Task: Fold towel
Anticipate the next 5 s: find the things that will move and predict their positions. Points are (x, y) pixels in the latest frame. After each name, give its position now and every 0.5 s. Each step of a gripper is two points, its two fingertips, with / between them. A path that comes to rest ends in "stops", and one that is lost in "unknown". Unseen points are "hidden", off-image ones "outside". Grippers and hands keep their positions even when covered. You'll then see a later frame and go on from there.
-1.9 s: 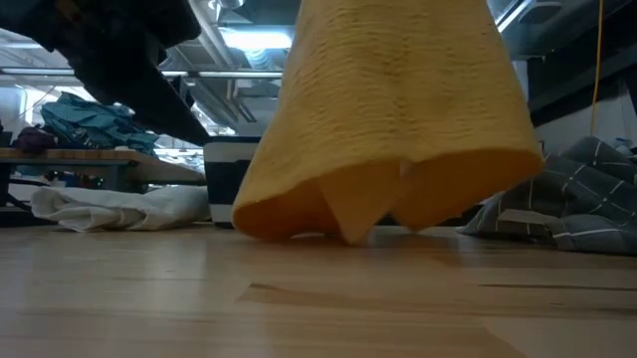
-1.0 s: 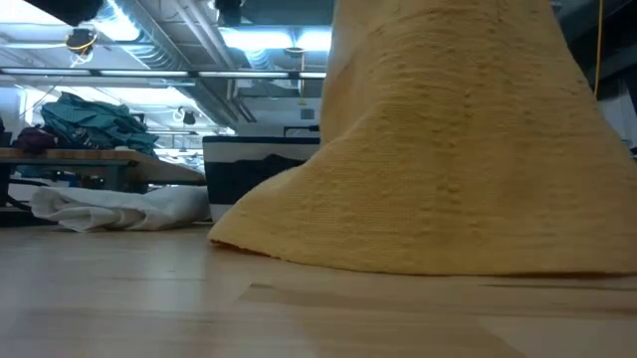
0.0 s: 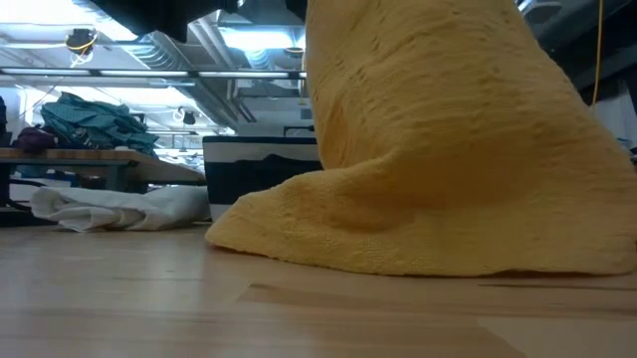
yellow towel: (436, 153) (434, 152) (426, 152) (412, 155) (400, 160) (394, 161) (334, 137) (260, 107) (211, 115) (210, 125) (190, 132)
robot's left gripper: outside outside outside outside outside outside (326, 1)/(325, 1) outside outside outside outside

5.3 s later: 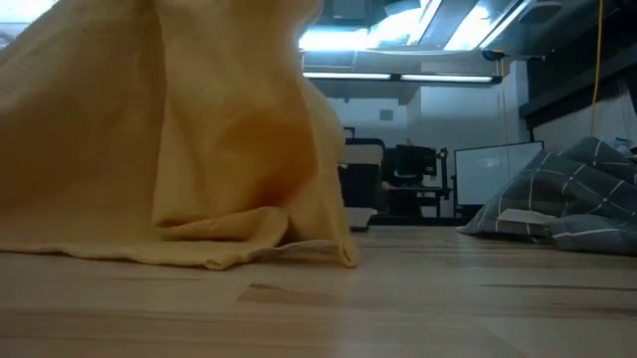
yellow towel: (177, 137) (167, 141) (165, 141) (160, 140) (155, 138) (155, 137) (160, 136) (175, 126) (204, 120) (248, 121) (257, 119)
robot's right gripper: outside outside outside/(347, 9) (302, 121)/(347, 134) (271, 209)/(318, 204) (247, 193)/(294, 193) (296, 225)/(305, 223) (315, 140)/(316, 141) outside outside outside

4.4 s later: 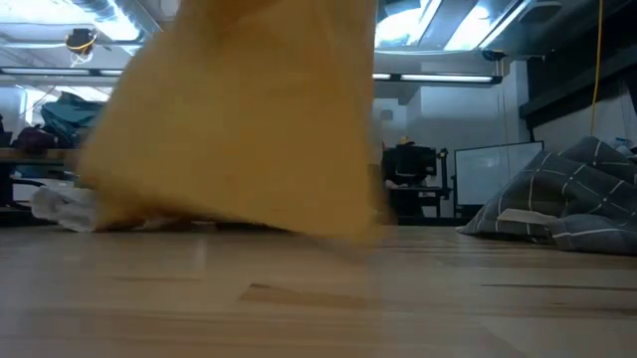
yellow towel: (247, 121) (255, 119) (263, 117) (266, 113) (264, 114) (260, 117) (256, 117) (256, 116) (258, 114) (259, 114) (236, 114)
robot's left gripper: outside outside outside (211, 20)/outside (261, 55)/(253, 30) (257, 86)/(264, 75) (239, 82)/(246, 75) (255, 55)/(258, 44) (259, 50)/(256, 34) (255, 41)/(253, 34) outside

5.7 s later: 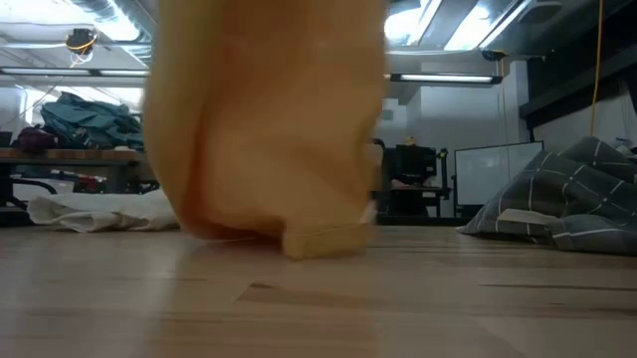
yellow towel: (264, 117) (366, 99) (281, 101) (267, 115) (288, 118) (313, 120) (320, 123) (319, 131) (318, 161) (318, 179) (318, 179)

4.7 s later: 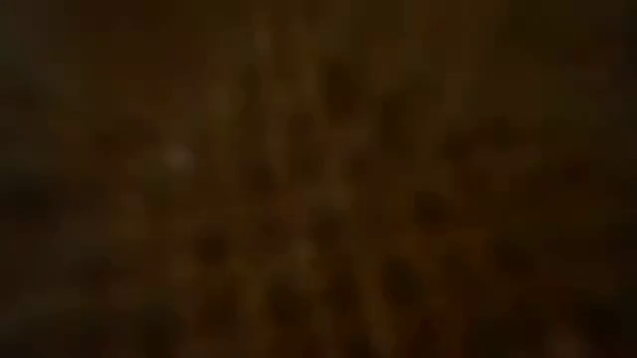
yellow towel: (318, 179) (318, 179) (324, 181) (330, 185) (328, 190) (332, 189) (325, 197) (320, 207) (318, 222) (322, 197) (319, 183)
robot's left gripper: outside outside outside (67, 11)/(67, 11) (82, 34)/(82, 34) (83, 53)/(83, 53) (81, 54)/(81, 54) (62, 55)/(62, 55) (86, 88)/(86, 88) (15, 91)/(15, 91) outside
robot's right gripper: outside outside outside outside (435, 37)/(435, 36) outside (457, 15)/(457, 16) (481, 19)/(480, 20) (491, 85)/(491, 86) outside outside

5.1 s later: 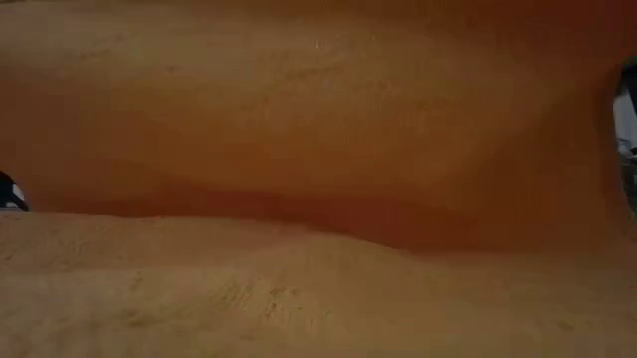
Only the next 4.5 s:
yellow towel: (318, 181) (318, 181) (318, 184) (323, 257) (318, 276) stops

